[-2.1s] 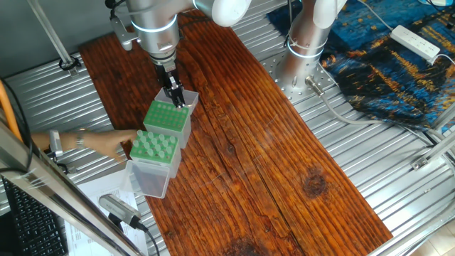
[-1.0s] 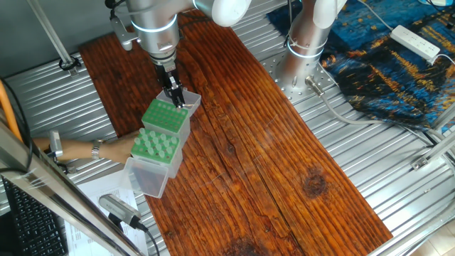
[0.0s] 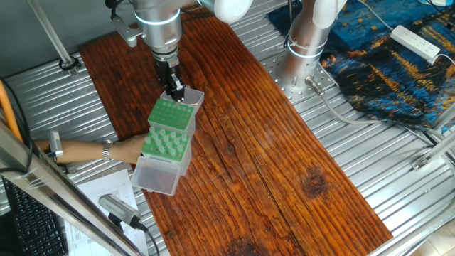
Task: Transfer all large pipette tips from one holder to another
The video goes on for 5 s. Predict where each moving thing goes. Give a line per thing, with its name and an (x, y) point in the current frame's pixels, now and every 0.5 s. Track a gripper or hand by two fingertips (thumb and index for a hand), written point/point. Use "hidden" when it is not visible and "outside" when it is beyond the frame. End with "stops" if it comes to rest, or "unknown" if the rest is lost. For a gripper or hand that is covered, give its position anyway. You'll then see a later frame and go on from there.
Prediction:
human hand with wristwatch: (147, 159)/(158, 134) (149, 160)/(159, 134) (150, 161)/(160, 136) (148, 159)/(157, 135) (147, 154)/(155, 131) (148, 152)/(157, 128) (148, 151)/(158, 127) (148, 150)/(158, 126) (147, 151)/(157, 126) (137, 152)/(148, 127) (101, 152)/(114, 131)

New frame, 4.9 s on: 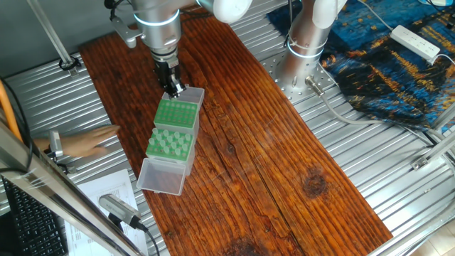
human hand with wristwatch: (107, 151)/(119, 128) (77, 156)/(95, 142) outside outside outside outside outside outside outside outside outside
gripper: (172, 99)/(172, 99) (172, 99)/(172, 99) (171, 100)/(171, 100) (172, 99)/(172, 99) (173, 98)/(173, 98) (169, 99)/(169, 99) (157, 105)/(157, 105) stops

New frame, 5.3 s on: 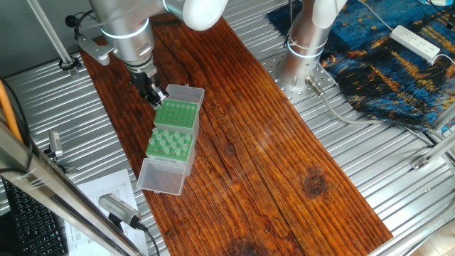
gripper: (155, 107)/(155, 107) (155, 107)/(155, 107) (156, 114)/(156, 114) (149, 116)/(149, 116) (143, 119)/(141, 119) (151, 122)/(146, 119) (152, 126)/(147, 123) (152, 129)/(147, 125) (152, 129)/(148, 126) (153, 130)/(148, 127) (154, 132)/(149, 129)

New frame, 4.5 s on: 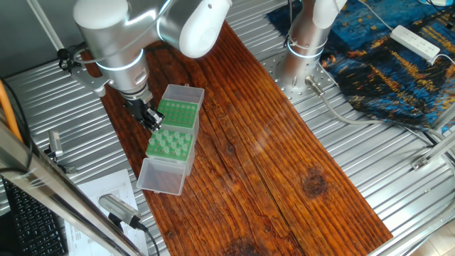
large translucent pipette tip: (160, 141) (160, 141) (160, 141) (160, 141) (160, 141) (160, 141) (161, 140) (162, 139) (162, 137) (161, 134) (161, 131)

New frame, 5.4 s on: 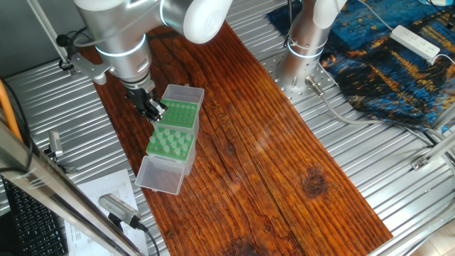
large translucent pipette tip: (160, 131) (158, 129) (156, 126) (154, 125) (152, 121) (150, 118) (148, 114) (147, 109) (148, 103) (150, 94) (151, 86)
gripper: (154, 121)/(152, 120) (152, 119)/(150, 118) (151, 117)/(149, 116) (150, 114)/(148, 113) (147, 112)/(145, 110) (146, 109)/(144, 108) (143, 101)/(141, 100) (140, 97)/(138, 96) (142, 91)/(140, 90) (147, 78)/(145, 76) (144, 70)/(142, 69)

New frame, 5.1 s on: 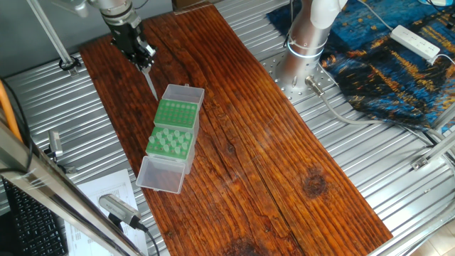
large translucent pipette tip: (151, 85) (153, 84) (153, 85) (156, 85) (156, 85) (156, 86) (156, 87) (165, 109) (166, 113) stops
gripper: (145, 70)/(142, 69) (148, 70)/(145, 69) (148, 71)/(146, 70) (152, 71)/(149, 70) (152, 72)/(149, 71) stops

